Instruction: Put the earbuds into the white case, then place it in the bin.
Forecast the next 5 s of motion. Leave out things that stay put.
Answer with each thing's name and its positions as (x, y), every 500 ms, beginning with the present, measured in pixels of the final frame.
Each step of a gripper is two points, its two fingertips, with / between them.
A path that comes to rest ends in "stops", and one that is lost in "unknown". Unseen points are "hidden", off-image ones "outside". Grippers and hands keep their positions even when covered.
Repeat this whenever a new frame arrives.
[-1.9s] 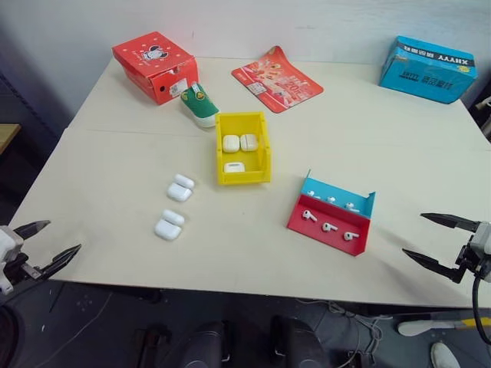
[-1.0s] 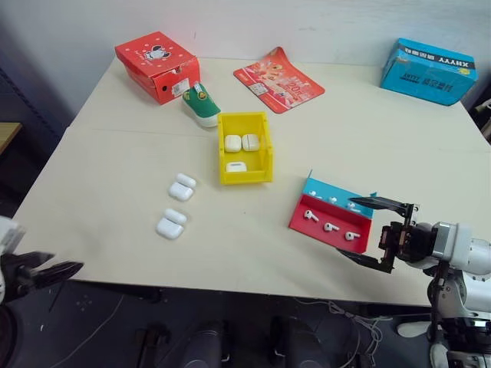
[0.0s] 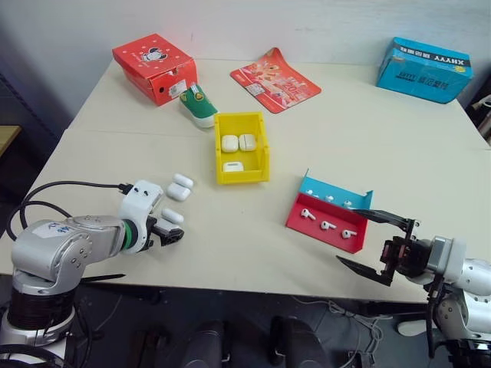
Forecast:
white earbud case: (169, 224) (169, 215) (210, 218) (252, 219) (257, 226) stops
white earbud: (328, 225) (329, 226) (333, 228) (330, 226) (335, 228) (336, 228) (335, 228) (337, 230) (341, 231) stops
white earbud: (349, 205) (350, 205) (355, 208) (352, 206) (357, 208) (358, 208) hidden hidden (361, 208) (362, 208) hidden
red and blue tray: (330, 214) (331, 214) (335, 216) (332, 215) (338, 217) (338, 217) (338, 217) (339, 218) (342, 218) stops
left gripper: (163, 224)/(184, 232) (160, 213)/(184, 223) (205, 208)/(223, 234) (248, 203)/(265, 241) (253, 210)/(269, 248) (252, 214)/(269, 249) (253, 215)/(270, 250) (253, 213)/(269, 248) stops
right gripper: (351, 210)/(335, 255) (364, 219)/(347, 262) (408, 243)/(387, 277) (400, 209)/(382, 246) (363, 218)/(356, 241) (353, 227)/(351, 240) (352, 232)/(352, 240) (355, 235)/(355, 242) (361, 236)/(361, 243) (365, 237)/(365, 244) (357, 233)/(358, 243)

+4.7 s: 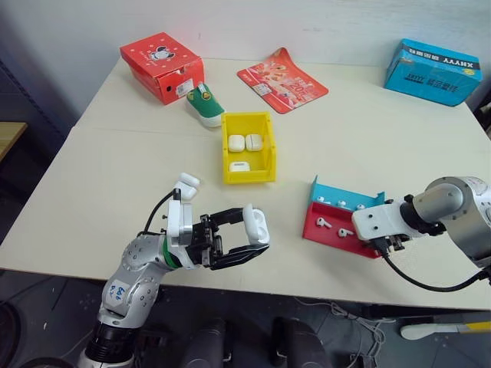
white earbud case: (256, 225) (255, 226) (254, 227) (253, 227) (251, 227) (251, 227) (252, 217) (254, 196) (260, 189) (261, 188) (254, 192)
white earbud: (344, 232) (344, 232) (343, 232) (343, 232) (343, 233) (343, 232) (335, 206) (308, 158) (280, 167) (272, 173) (263, 181)
left gripper: (253, 212)/(269, 246) (252, 212)/(268, 247) (251, 213)/(267, 248) (249, 214)/(266, 248) (247, 214)/(265, 247) (247, 214)/(264, 247) (248, 204)/(264, 239) (250, 183)/(265, 222) (255, 179)/(271, 216) (257, 179)/(273, 215) (250, 182)/(266, 217)
right gripper: (365, 238)/(365, 245) (352, 230)/(352, 242) (340, 223)/(342, 240) (338, 225)/(339, 241) (338, 226)/(339, 240) (340, 226)/(341, 236) (333, 200)/(331, 211) (304, 151)/(299, 167) (276, 157)/(271, 175) (269, 163)/(265, 179) (338, 174)/(325, 197)

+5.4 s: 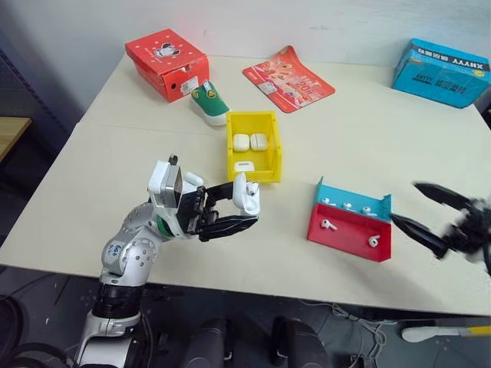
white earbud case: (246, 195) (246, 201) (249, 205) (252, 207) (252, 207) (252, 207) (252, 207) (252, 207) (253, 206) (260, 193) (269, 175)
white earbud: (252, 189) (250, 194) (253, 198) (255, 200) (256, 200) (256, 200) (256, 200) (256, 200) (257, 199) (264, 186) (273, 168)
white earbud: (368, 211) (358, 206) (358, 206) (358, 205) (358, 206) (358, 206) (358, 205) (358, 205) (356, 196) (332, 174) (294, 170)
red and blue tray: (351, 222) (342, 218) stops
left gripper: (243, 186)/(259, 219) (243, 191)/(258, 223) (246, 195)/(261, 227) (249, 197)/(265, 228) (249, 197)/(265, 228) (249, 197)/(265, 228) (249, 197)/(265, 228) (249, 197)/(265, 228) (250, 196)/(266, 227) (256, 183)/(273, 214) (265, 166)/(284, 195)
right gripper: (413, 184)/(389, 215) (424, 181)/(400, 210) (388, 173)/(372, 199) (354, 192)/(348, 207) (357, 197)/(354, 209) (358, 199)/(357, 210) (358, 199)/(357, 209) (357, 200)/(356, 209) (356, 191)/(352, 200) (332, 169)/(327, 179) (296, 166)/(288, 175)

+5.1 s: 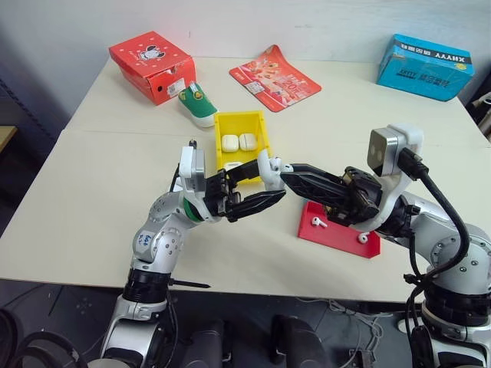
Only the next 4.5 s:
white earbud case: (271, 171) (269, 175) (266, 177) (260, 181) (273, 209) (264, 182) (253, 149) (245, 125) (246, 146) (246, 158)
white earbud: (275, 164) (272, 168) (270, 170) (263, 174) hidden hidden hidden hidden hidden hidden
white earbud: (287, 169) (278, 173) (273, 178) (266, 188) hidden hidden hidden hidden hidden hidden
left gripper: (267, 163)/(286, 192) (265, 167)/(283, 195) (262, 171)/(281, 198) (256, 171)/(273, 201) (272, 195)/(282, 226) (262, 172)/(274, 196) (249, 143)/(264, 159) (240, 122)/(258, 132) (186, 156)/(204, 179) (154, 177)/(171, 208)
right gripper: (289, 165)/(280, 175) (282, 168)/(273, 179) (276, 172)/(269, 183) (301, 188)/(301, 212) (270, 201)/(269, 205) (315, 190)/(301, 202) (375, 175)/(345, 199) (423, 173)/(381, 203) (431, 186)/(398, 220) (436, 195)/(407, 230)

